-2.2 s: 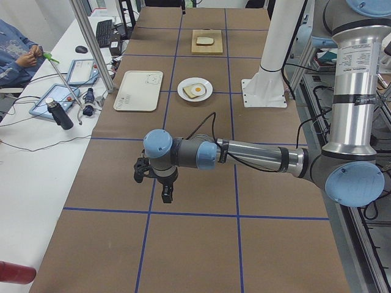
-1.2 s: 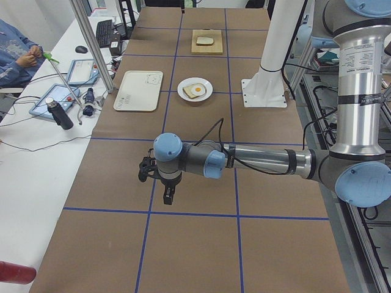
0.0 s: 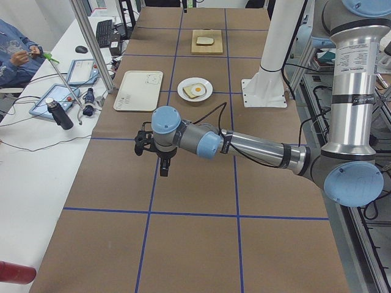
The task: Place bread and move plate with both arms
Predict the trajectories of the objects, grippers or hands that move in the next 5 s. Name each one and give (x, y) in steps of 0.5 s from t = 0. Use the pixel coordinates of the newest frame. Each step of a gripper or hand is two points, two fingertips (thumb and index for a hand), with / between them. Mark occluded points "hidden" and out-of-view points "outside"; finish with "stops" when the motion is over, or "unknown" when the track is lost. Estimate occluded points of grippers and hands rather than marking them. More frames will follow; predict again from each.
plain bread slice: (205, 41) (205, 41) (205, 41) (205, 41) (205, 41) (205, 41) (205, 41) (205, 41) (203, 43) (198, 51) (193, 59)
human hand on the left: (26, 52)/(29, 55) (29, 52)/(32, 54) (27, 50)/(31, 53) (23, 47)/(27, 51) (19, 44)/(23, 49) (18, 43)/(21, 48) (16, 43)/(20, 47) (16, 42)/(20, 47) (17, 43)/(21, 49) (18, 44)/(23, 50) (20, 46)/(24, 51)
human hand on the right: (32, 51)/(35, 56) (33, 51)/(36, 56) (31, 51)/(34, 56) (28, 50)/(32, 56) (25, 50)/(29, 56) stops
robot's left gripper: (165, 173)/(168, 153) (168, 170)/(170, 150) (169, 171)/(172, 151) (169, 170)/(172, 150) (168, 168)/(171, 149) (168, 167)/(171, 147) (167, 166)/(171, 147) (168, 165)/(171, 146) (169, 165)/(172, 146) (169, 162)/(172, 143) (170, 160)/(174, 140)
robot's right gripper: (186, 14)/(184, 9) (189, 16)/(187, 12) (194, 24)/(193, 21) (196, 32)/(195, 30) (200, 37)/(199, 34) (202, 39)/(201, 36) (202, 40)/(201, 38) (202, 40)/(202, 39) (201, 40)/(201, 40) (194, 36)/(194, 36) (185, 45)/(185, 45)

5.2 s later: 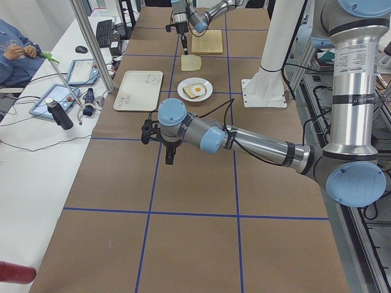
plain bread slice: (191, 63) (197, 80) (196, 83) (195, 85) (194, 86) (194, 86) (194, 87) hidden hidden hidden (194, 87)
human hand on the left: (20, 46)/(25, 51) (28, 54)/(34, 57) (29, 53)/(34, 56) (28, 51)/(33, 55) (28, 50)/(33, 54) (29, 51)/(34, 56) stops
human hand on the right: (25, 50)/(29, 56) (37, 52)/(41, 56) (36, 53)/(41, 57) (35, 54)/(39, 58) stops
robot's left gripper: (170, 160)/(174, 141) (170, 162)/(174, 142) (170, 162)/(174, 142) (170, 162)/(174, 142) (170, 159)/(174, 140) (170, 138)/(171, 121) (182, 113)/(180, 98) (193, 108)/(190, 94) (200, 105)/(197, 93) stops
robot's right gripper: (186, 55)/(186, 55) (192, 73)/(192, 73) (194, 79)/(194, 79) (190, 78)/(190, 78) (188, 78)/(188, 78) (185, 69)/(185, 68) (176, 55)/(177, 54) (174, 52)/(175, 51) stops

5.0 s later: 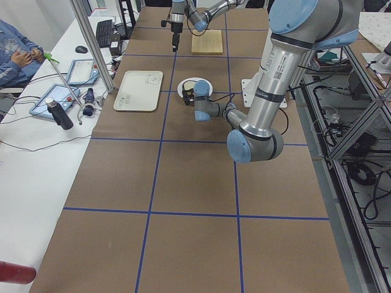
plain bread slice: (194, 87) (193, 85) (193, 84) (183, 81) (166, 76) (147, 75) (132, 77) (133, 80) (135, 83) stops
white plate with egg toast: (195, 90) (194, 88) (194, 86) (185, 82) (168, 76) (150, 76) (134, 79) (137, 83) (139, 86) stops
human hand on the right: (32, 54)/(36, 59) (35, 54)/(39, 59) (38, 55)/(43, 59) (39, 56)/(44, 59) (38, 56)/(43, 60) (38, 55)/(42, 60) (37, 54)/(40, 58) (33, 52)/(34, 53) (30, 49)/(27, 48) (31, 49)/(30, 50) (33, 50)/(36, 55)
robot's left gripper: (201, 103)/(198, 94) (202, 102)/(200, 94) (201, 95)/(201, 94) (198, 85)/(197, 85) (180, 79)/(180, 79) (157, 83)/(157, 83) (149, 81)/(148, 80) (151, 83)/(150, 82) (159, 83)/(153, 76) (170, 88)/(161, 77) (161, 98)/(155, 84)
robot's right gripper: (174, 53)/(176, 51) (174, 53)/(176, 51) (174, 53)/(176, 51) (173, 50)/(175, 48) (171, 42)/(173, 40) (172, 40)/(174, 38) (172, 40)/(173, 37) (172, 40)/(173, 37) (173, 40)/(174, 37) (172, 39)/(173, 36) (167, 31)/(169, 28)

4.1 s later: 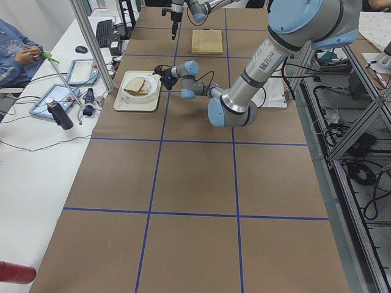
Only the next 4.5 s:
human hand on the right: (29, 48)/(25, 46) (31, 49)/(31, 51) (33, 51)/(37, 56) (33, 50)/(37, 55) (33, 50)/(37, 55) (32, 51)/(37, 55) (33, 50)/(35, 54) (33, 50)/(33, 54) (32, 51)/(35, 56) (32, 50)/(34, 53)
robot's left gripper: (164, 84)/(156, 74) (170, 90)/(162, 78) (153, 100)/(148, 86) (128, 115)/(127, 100) (112, 133)/(117, 120) (117, 142)/(125, 127) (146, 158)/(150, 140) (153, 157)/(155, 138) (153, 155)/(155, 137) (152, 151)/(154, 132)
robot's right gripper: (173, 40)/(174, 37) (171, 36)/(172, 33) (165, 30)/(167, 26) (161, 24)/(162, 18) (161, 17)/(162, 11) (164, 7)/(165, 2) (173, 8)/(174, 4) (175, 12)/(175, 8) (171, 15)/(171, 10) (171, 17)/(170, 12)

